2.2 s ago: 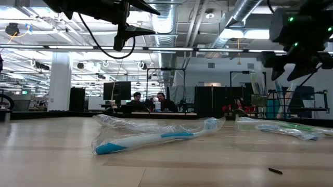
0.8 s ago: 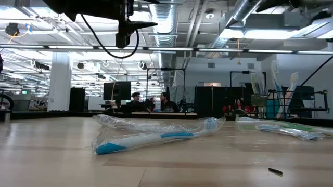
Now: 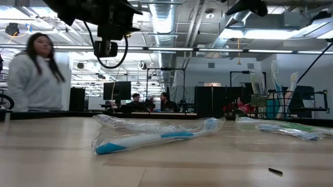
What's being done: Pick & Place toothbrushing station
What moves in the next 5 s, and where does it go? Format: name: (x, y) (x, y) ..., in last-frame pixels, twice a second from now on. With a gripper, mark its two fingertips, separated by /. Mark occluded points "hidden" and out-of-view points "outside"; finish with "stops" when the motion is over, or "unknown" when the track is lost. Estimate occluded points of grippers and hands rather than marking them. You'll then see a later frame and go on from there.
robot's left gripper: (139, 29)/(141, 15) (130, 16)/(131, 10) (107, 37)/(107, 37) (84, 83)/(84, 83) (86, 111)/(86, 111) (102, 113)/(102, 113) (104, 111)/(104, 111) (107, 109)/(107, 109) (109, 108)/(110, 108) (113, 106)/(113, 106) (115, 104)/(115, 104)
robot's right gripper: (223, 2)/(227, 13) outside/(215, 12) (198, 13)/(202, 28) (187, 34)/(192, 48) (207, 51)/(212, 63) (250, 85)/(258, 91) (259, 106)/(269, 109) (249, 118)/(261, 121) (250, 122)/(263, 125) (248, 123)/(261, 126) (251, 129)/(263, 130)

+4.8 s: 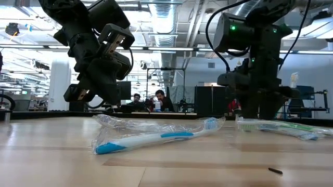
wrapped blue toothbrush: (289, 132) (288, 131) (276, 126) (271, 103) (266, 87) (248, 98) (245, 78) (273, 67) (288, 65) (288, 69) (286, 73)
wrapped green toothbrush: (284, 126) (286, 126) (296, 125) (292, 105) (292, 90) (289, 124) (290, 128) stops
robot's left gripper: (114, 105)/(114, 105) (116, 103)/(116, 103) (117, 102)/(117, 102) (119, 101)/(119, 101) (120, 100)/(121, 100) (123, 98)/(123, 98) (126, 95)/(126, 95) (129, 90)/(129, 90) (130, 88)/(130, 88) stops
robot's right gripper: (255, 135)/(268, 136) (257, 129)/(263, 130) (260, 129)/(260, 129) (249, 104)/(249, 104) (244, 81)/(244, 81) (229, 87)/(229, 87) (231, 58)/(231, 58) (266, 46)/(266, 46) (280, 44)/(280, 44) (283, 50)/(283, 50) (282, 54)/(282, 54)

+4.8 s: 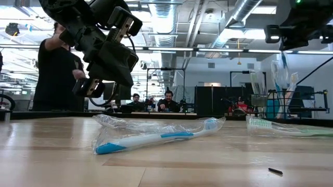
wrapped blue toothbrush: (285, 70) (286, 78) (286, 85) (286, 91) (283, 94) (283, 95) (283, 94) (284, 93) (284, 92) (283, 91) (283, 90)
robot's left gripper: (130, 86)/(130, 86) (129, 86)/(129, 86) (128, 85)/(128, 85) (128, 85)/(128, 85) (128, 85)/(128, 85) (128, 85)/(128, 85) (128, 84)/(128, 84) (130, 83)/(130, 83) (131, 82)/(131, 82) (133, 81)/(133, 81) (135, 79)/(135, 79)
robot's right gripper: (281, 48)/(281, 48) (283, 58)/(283, 58) (284, 69)/(284, 69) (283, 77)/(284, 77) (280, 81)/(280, 81) (278, 85)/(282, 85) (272, 80)/(282, 80) (271, 81)/(283, 81) (275, 82)/(288, 82) (269, 74)/(282, 75) (268, 66)/(283, 66)

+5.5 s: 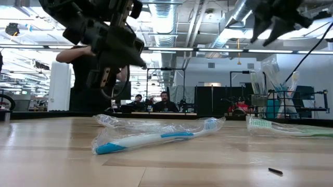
wrapped white toothbrush: (136, 125) (136, 125) (136, 125) (138, 125) (144, 125) (144, 125) (144, 125) (144, 125) (142, 125) (128, 125) (126, 125)
robot's left gripper: (142, 68)/(142, 68) (95, 70)/(95, 70) (87, 110)/(87, 110) (100, 121)/(100, 121) (119, 100)/(119, 100) (118, 74)/(118, 73) (151, 87)/(151, 87) (155, 103)/(155, 103) (146, 116)/(146, 116) (126, 122)/(126, 122) (113, 119)/(113, 119)
robot's right gripper: (252, 44)/(264, 46) (228, 11)/(235, 19) (218, 11)/(226, 20) (216, 13)/(225, 23) (217, 10)/(225, 22) (217, 10)/(224, 20) (222, 2)/(227, 13) outside/(230, 7) outside/(230, 9) outside/(230, 10) outside/(231, 7)

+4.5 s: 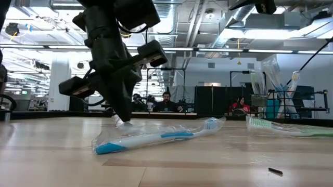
wrapped white toothbrush: (128, 125) (126, 125) (125, 125) (125, 125) (125, 125) (121, 126) (114, 127) (118, 117) (122, 106) (126, 95) (129, 94)
robot's left gripper: (126, 122)/(126, 122) (113, 119)/(113, 119) (119, 98)/(123, 97) (107, 115)/(136, 106) (117, 123)/(135, 118) (108, 132)/(124, 129) (113, 129)/(120, 128) (125, 123)/(125, 123) (138, 95)/(138, 95) (141, 93)/(141, 93) (144, 91)/(144, 91)
robot's right gripper: outside/(230, 10) outside/(231, 7) outside/(231, 7) outside/(231, 8) outside/(230, 8) outside/(231, 8) outside/(231, 8) outside/(230, 8) outside/(230, 8) outside/(230, 2) outside/(231, 3)

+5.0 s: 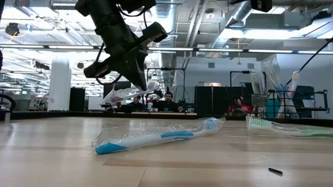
wrapped white toothbrush: (129, 94) (129, 92) (173, 68) (177, 10) hidden hidden hidden hidden hidden hidden hidden
robot's left gripper: (144, 91)/(144, 91) (146, 89)/(146, 89) (177, 65)/(177, 65) (176, 11)/(176, 11) outside outside outside outside outside outside outside
robot's right gripper: outside/(231, 3) outside outside outside outside outside outside outside outside outside outside

